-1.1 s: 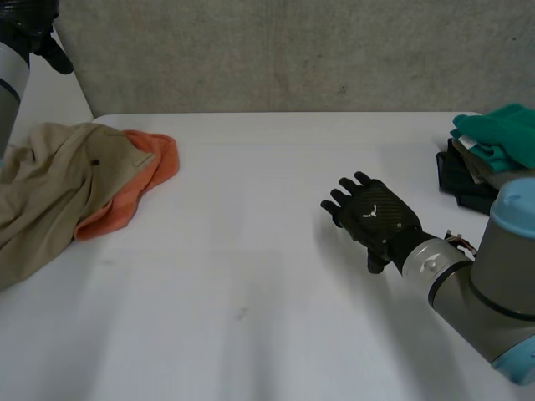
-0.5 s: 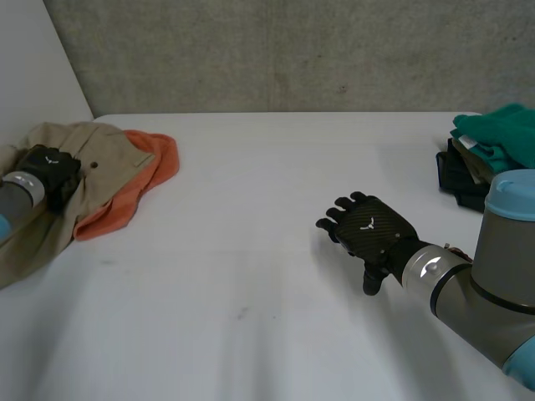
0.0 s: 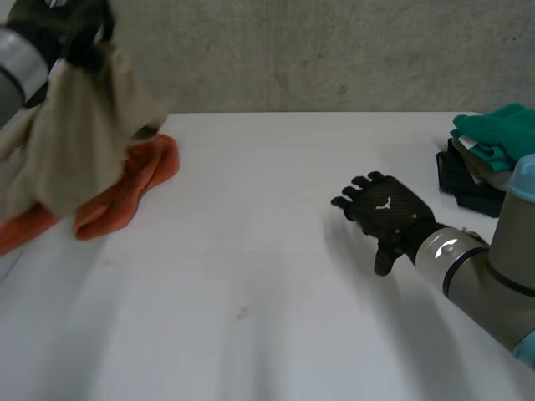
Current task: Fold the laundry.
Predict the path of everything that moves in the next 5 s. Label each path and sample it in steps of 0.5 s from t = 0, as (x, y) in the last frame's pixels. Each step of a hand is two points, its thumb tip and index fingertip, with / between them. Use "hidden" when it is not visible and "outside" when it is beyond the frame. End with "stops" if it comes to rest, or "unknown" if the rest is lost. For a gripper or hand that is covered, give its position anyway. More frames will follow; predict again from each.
khaki shorts: (74, 138) (259, 246) (259, 244) (259, 242) (252, 269) (252, 271) (252, 270) (251, 266) (251, 163) (270, 172) (280, 194)
left robot hand: (96, 65)/(107, 38) (248, 241)/(280, 174) (256, 244)/(278, 189) (264, 248)/(277, 204) (192, 203)/(207, 151) (157, 236)/(181, 166) (179, 301)/(205, 248) (203, 287)/(223, 253) (96, 78)/(94, 60) (152, 36)/(143, 11) (178, 122)/(168, 92)
right robot hand: (381, 272)/(334, 201) (424, 222)/(397, 145) (391, 217)/(367, 166) (358, 212)/(338, 187) (342, 281)/(313, 228) (375, 305)/(333, 224) (394, 304)/(359, 243) (373, 228)/(365, 206) (410, 104)/(414, 67) (388, 93)/(394, 46) (390, 181)/(385, 114)

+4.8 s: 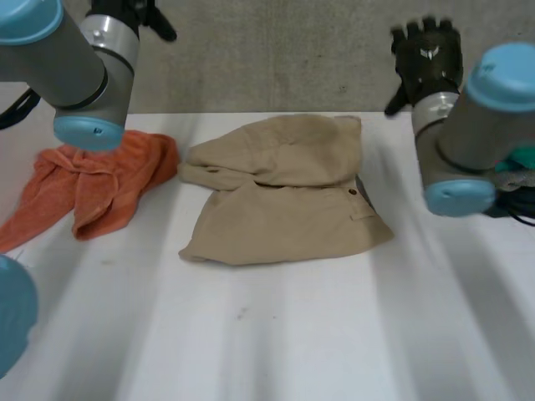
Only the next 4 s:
khaki shorts: (281, 192) (278, 197) (281, 188) (286, 182) (307, 233) (313, 207) (303, 86) (303, 169) (305, 280)
left robot hand: (172, 38)/(150, 0) (186, 249)/(194, 230) (198, 239)/(212, 208) (214, 212)/(228, 185) (182, 287)/(211, 263) (181, 154)/(196, 133) (136, 44)/(144, 27) (136, 188)/(158, 164) (149, 349)/(184, 318)
right robot hand: (389, 113)/(396, 31) (393, 283)/(367, 240) (373, 244)/(354, 216) (372, 222)/(359, 199) (410, 294)/(384, 267) (425, 199)/(406, 171) (410, 77)/(400, 45) (411, 207)/(389, 178) (417, 359)/(380, 336)

